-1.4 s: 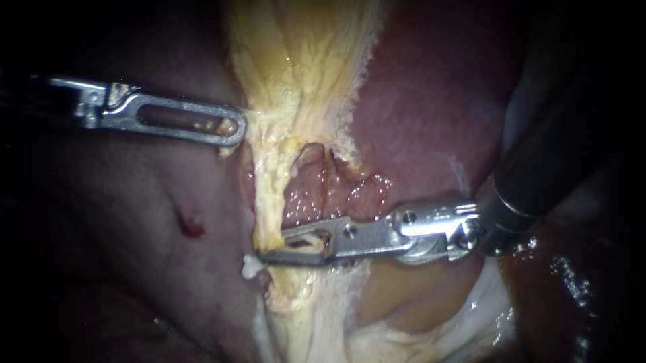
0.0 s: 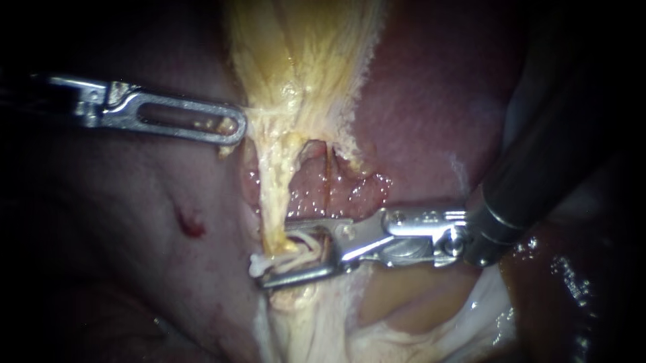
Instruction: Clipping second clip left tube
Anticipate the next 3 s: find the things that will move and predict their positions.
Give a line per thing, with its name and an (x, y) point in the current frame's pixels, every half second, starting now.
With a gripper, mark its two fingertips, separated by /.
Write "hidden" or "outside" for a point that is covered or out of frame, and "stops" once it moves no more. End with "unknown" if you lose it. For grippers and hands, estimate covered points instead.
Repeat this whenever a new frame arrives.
white surgical clip: (291, 248) (283, 255) (278, 270) (274, 291) (272, 292) (274, 281) (273, 280)
white surgical clip: (286, 261) (280, 267) (276, 281) (274, 302) (272, 302) (273, 291) (272, 289)
pale yellow tube (cystic duct): (276, 222) (274, 224) (273, 232) (272, 246) (271, 246) (272, 235) (272, 234)
right gripper: (261, 284)/(260, 230) (248, 291)/(245, 237) (243, 308)/(236, 252) (246, 334)/(235, 275) (242, 332)/(232, 277) (236, 306)/(231, 270) (229, 293)/(227, 274)

